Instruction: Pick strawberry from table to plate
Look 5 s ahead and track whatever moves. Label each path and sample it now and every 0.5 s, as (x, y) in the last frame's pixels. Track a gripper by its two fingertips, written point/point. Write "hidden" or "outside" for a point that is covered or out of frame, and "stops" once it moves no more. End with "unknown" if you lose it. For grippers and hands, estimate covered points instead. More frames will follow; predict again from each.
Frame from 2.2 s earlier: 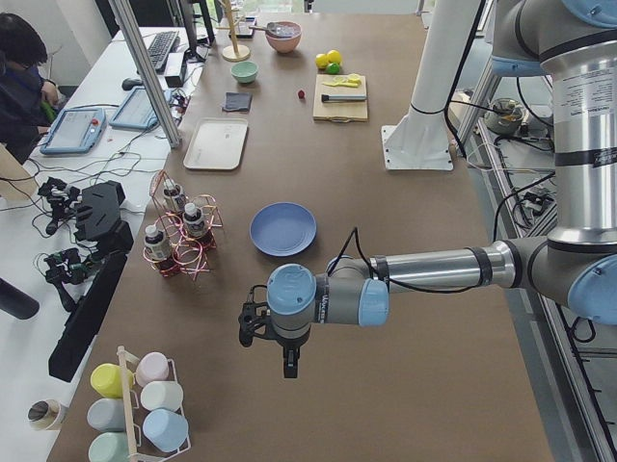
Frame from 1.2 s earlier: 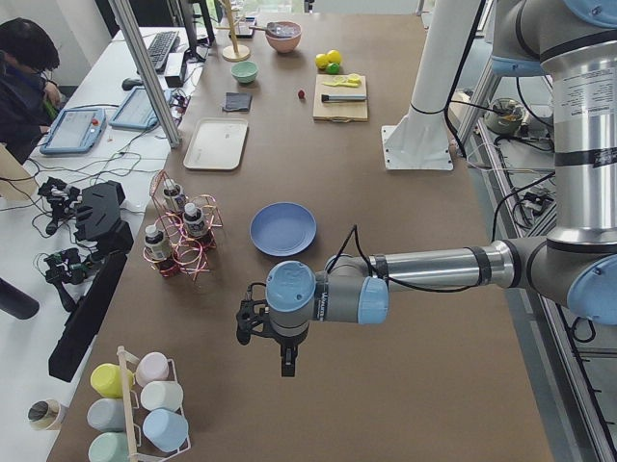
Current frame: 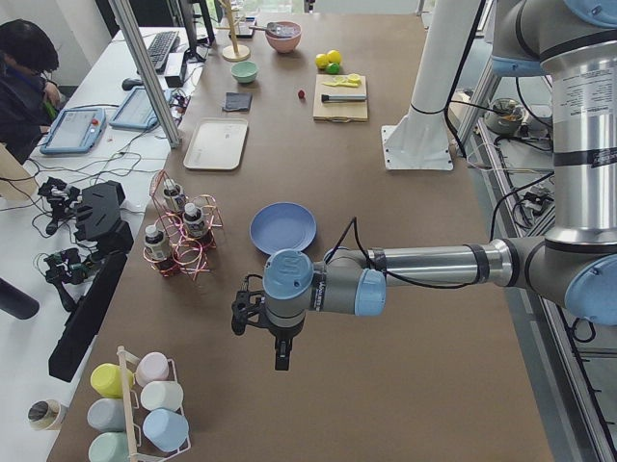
blue plate: (282, 229) (282, 229) (282, 229) (282, 229) (282, 229) (282, 229) (282, 229) (283, 225) (283, 217) (283, 209) (286, 191)
robot's left gripper: (282, 362)/(285, 325) (267, 354)/(274, 318) (256, 345)/(266, 309) (242, 303)/(251, 270) (247, 279)/(255, 248) (257, 270)/(265, 242) (269, 270)/(275, 245) (276, 268)/(282, 245) (282, 266)/(285, 252) (281, 247)/(281, 246) (279, 211)/(279, 210)
robot's right gripper: (310, 12)/(307, 5) (310, 12)/(307, 5) (309, 13)/(306, 6) (307, 15)/(302, 8) (305, 23)/(301, 16) (303, 38)/(300, 30) (300, 52)/(298, 44) (297, 57)/(296, 50) stops

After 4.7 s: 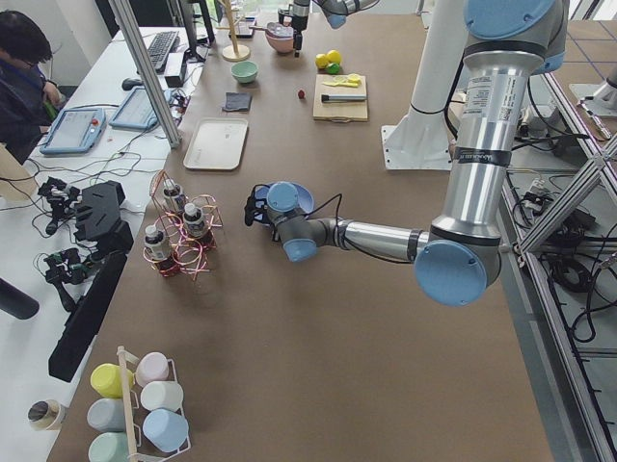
blue plate: (283, 205) (287, 178) (291, 152) (293, 145) stops
robot's left gripper: (278, 232)/(278, 230) (281, 190)/(281, 189) (290, 169)/(290, 168) (296, 162)/(296, 160) (292, 169)/(292, 154) (273, 205)/(278, 185) (242, 274)/(257, 249) (236, 302)/(254, 274) (239, 304)/(256, 276) stops
robot's right gripper: (296, 59)/(294, 51) (296, 59)/(294, 51) (296, 59)/(294, 51) (296, 59)/(294, 51) (292, 66)/(292, 58) (290, 80)/(290, 71) (292, 91)/(293, 81) (298, 97)/(299, 87) (301, 99)/(301, 89) (300, 99)/(301, 92) (300, 99)/(300, 95)

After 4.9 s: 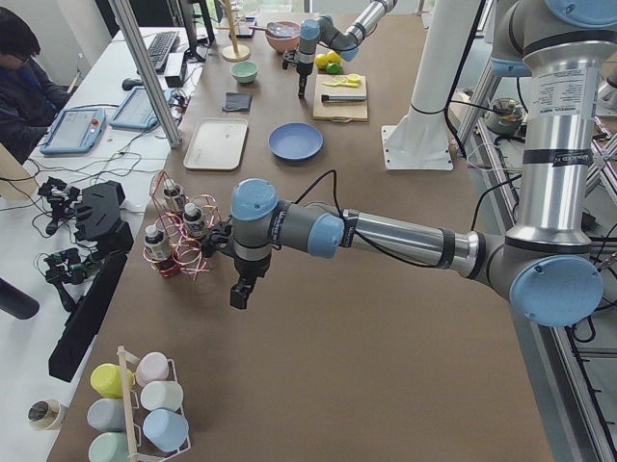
red strawberry: (301, 94) (299, 94) (298, 104) (297, 120) (296, 137) (296, 139) stops
robot's left gripper: (243, 306)/(260, 278) (244, 306)/(261, 277) (245, 305)/(262, 277) (245, 305)/(262, 277) (245, 306)/(262, 277) (245, 306)/(262, 277) (245, 306)/(262, 277) (245, 306)/(262, 277) (246, 321)/(261, 290) (252, 329)/(265, 295) (253, 329)/(265, 295)
robot's right gripper: (300, 100)/(301, 94) (300, 97)/(300, 93) (294, 111)/(296, 107) (290, 131)/(292, 127) (295, 142)/(296, 138) (296, 145)/(298, 141) (296, 146)/(298, 140) (291, 142)/(296, 131) (280, 113)/(283, 103) (281, 67)/(282, 58) (290, 33)/(288, 24)

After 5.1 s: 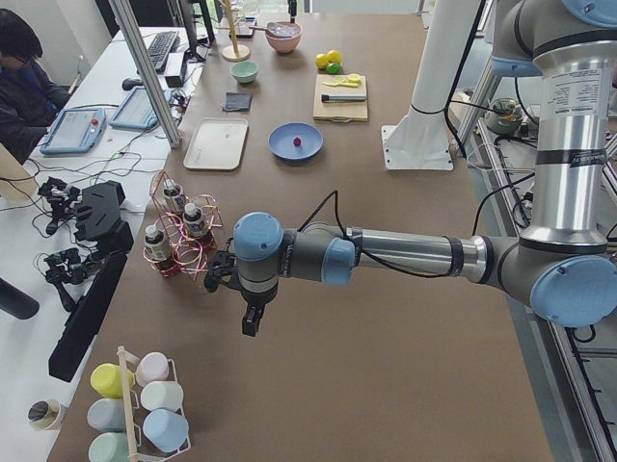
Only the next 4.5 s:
robot's left gripper: (254, 329)/(266, 296) (263, 341)/(273, 306) (269, 347)/(278, 312) (270, 348)/(279, 313) (274, 350)/(282, 315) (277, 353)/(284, 317) (279, 354)/(286, 318) (282, 356)/(289, 320) (286, 359)/(292, 323) (289, 360)/(295, 324)
robot's right gripper: (292, 25)/(290, 16) (302, 6)/outside (306, 5)/outside (306, 6)/outside (307, 6)/outside (309, 6)/outside stops

